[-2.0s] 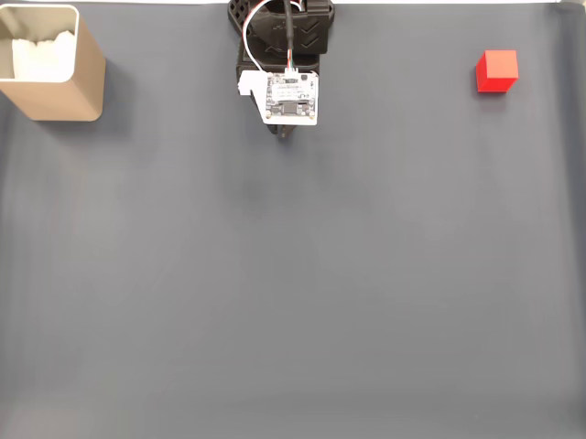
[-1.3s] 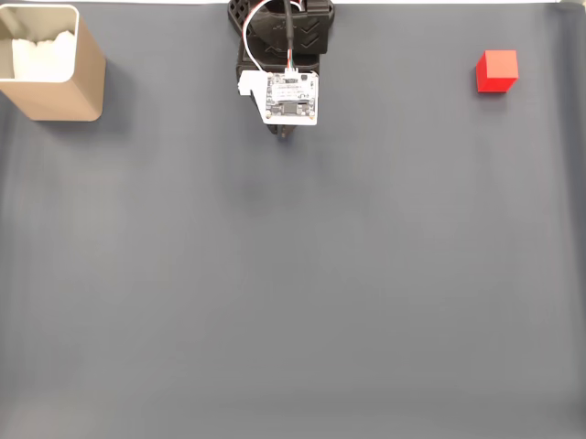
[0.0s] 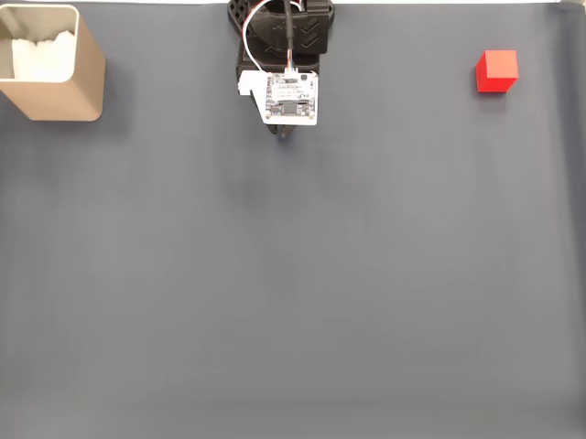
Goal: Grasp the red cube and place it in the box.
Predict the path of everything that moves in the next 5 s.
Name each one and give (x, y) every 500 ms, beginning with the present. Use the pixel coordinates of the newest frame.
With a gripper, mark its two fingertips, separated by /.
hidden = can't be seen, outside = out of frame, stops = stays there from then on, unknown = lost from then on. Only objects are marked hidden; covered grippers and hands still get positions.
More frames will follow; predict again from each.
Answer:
black gripper: (275, 133)/(283, 136) (275, 133)/(283, 136) (275, 137)/(284, 140) (279, 156)/(289, 159) (309, 167)/(321, 167) (368, 154)/(379, 150) (426, 118)/(436, 111) (458, 80)/(467, 63) (471, 60)/(479, 30) (480, 52)/(484, 9) (484, 64)/(489, 14)

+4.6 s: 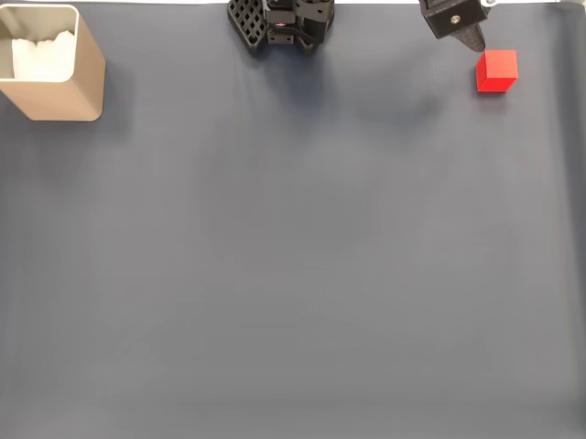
black gripper: (482, 50)/(485, 5) (484, 67)/(490, 16) (488, 79)/(494, 25) (491, 85)/(497, 31) (494, 90)/(500, 36) (497, 93)/(502, 39) (499, 93)/(504, 41) (502, 91)/(507, 41) (504, 88)/(508, 44) (504, 87)/(507, 54) (503, 89)/(506, 60)

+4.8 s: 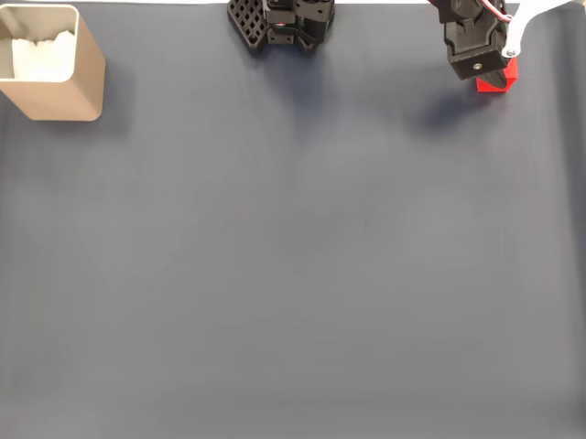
red cube: (496, 71) (493, 78) (489, 85) (471, 113) (428, 153) (348, 188) (238, 189) (154, 159) (92, 112) (50, 66) (32, 41)
black gripper: (504, 87)/(507, 58) (500, 93)/(504, 64) (495, 99)/(501, 70) (471, 129)/(486, 99) (418, 169)/(450, 142) (328, 200)/(373, 190) (216, 195)/(263, 202) (133, 156)/(173, 181) (70, 96)/(100, 136) (36, 46)/(49, 91) (22, 18)/(26, 66)

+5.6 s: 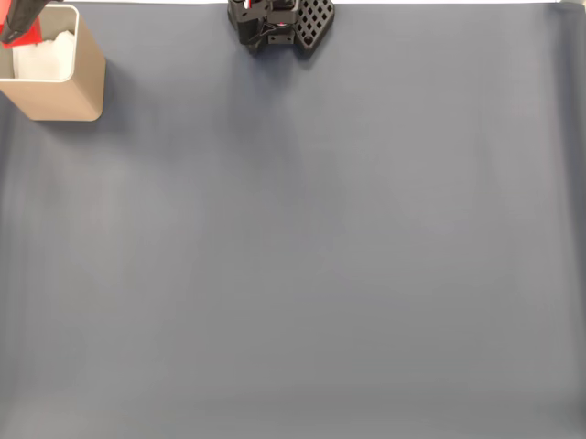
red cube: (16, 19) (15, 16) (42, 57) (53, 70) stops
black gripper: (6, 0)/(4, 41) (5, 0)/(3, 37) (5, 0)/(7, 57) (5, 0)/(10, 69) (4, 0)/(10, 70) (9, 0)/(13, 46) (34, 32)/(40, 48) (78, 112)/(87, 124) (133, 166)/(144, 175) (205, 182)/(215, 188) (264, 193)/(274, 195)

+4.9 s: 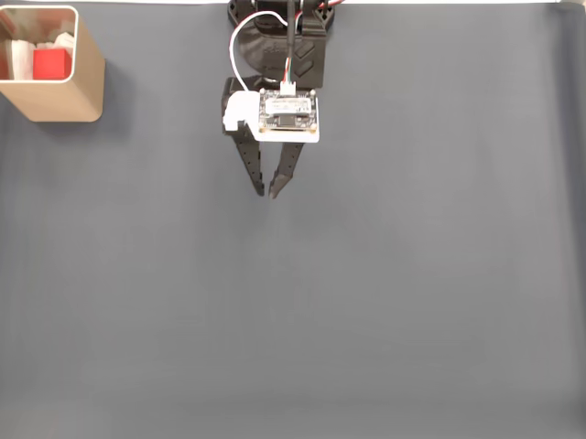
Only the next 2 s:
black gripper: (262, 195)/(272, 198) (272, 183)/(282, 185) (278, 155)/(288, 158) (276, 132)/(284, 135) (276, 133)/(284, 136)

